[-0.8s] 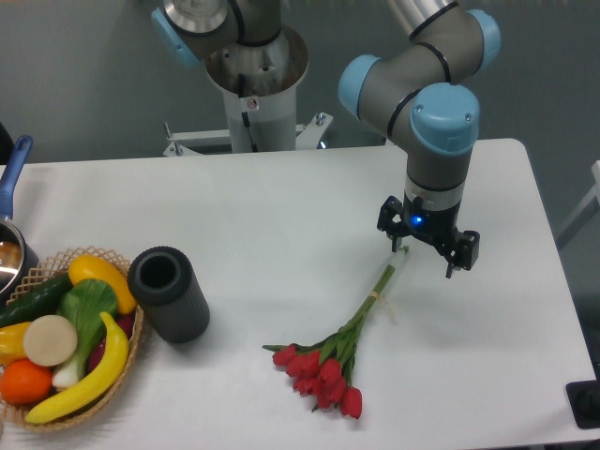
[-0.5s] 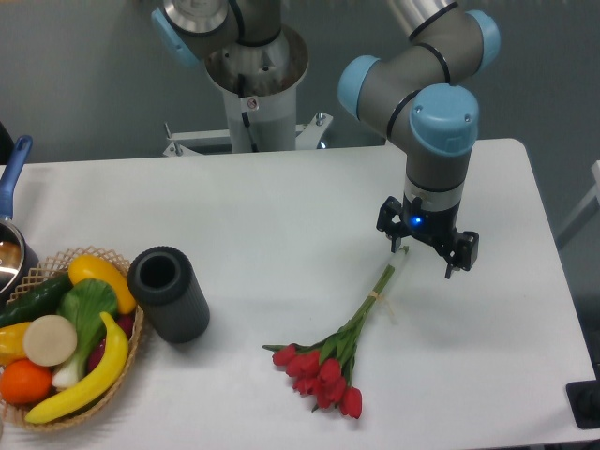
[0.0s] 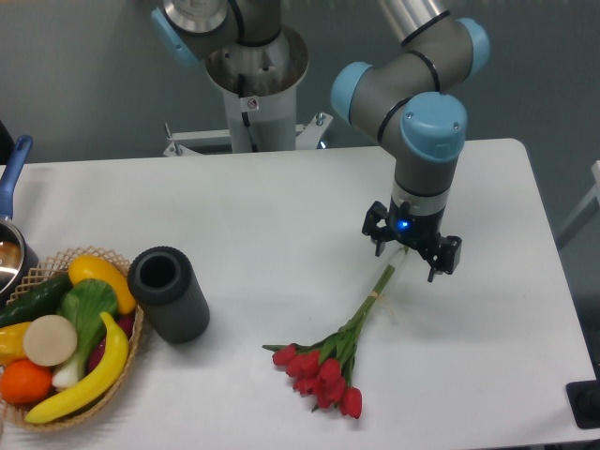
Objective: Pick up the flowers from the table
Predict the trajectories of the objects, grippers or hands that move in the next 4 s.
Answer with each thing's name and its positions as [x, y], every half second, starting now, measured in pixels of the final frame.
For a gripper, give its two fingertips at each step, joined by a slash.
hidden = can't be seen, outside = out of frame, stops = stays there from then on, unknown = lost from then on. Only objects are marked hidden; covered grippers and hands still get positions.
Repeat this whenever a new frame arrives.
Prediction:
bunch of red tulips: [338, 347] [338, 347] [338, 347] [338, 347] [343, 343] [348, 337] [355, 331] [364, 324] [373, 316]
gripper: [433, 276]/[385, 252] [406, 292]/[359, 269] [386, 320]/[341, 295] [380, 333]/[338, 307] [354, 325]/[354, 325] [358, 318]/[358, 318] [373, 308]/[373, 308] [385, 302]/[385, 302] [394, 292]/[394, 292]

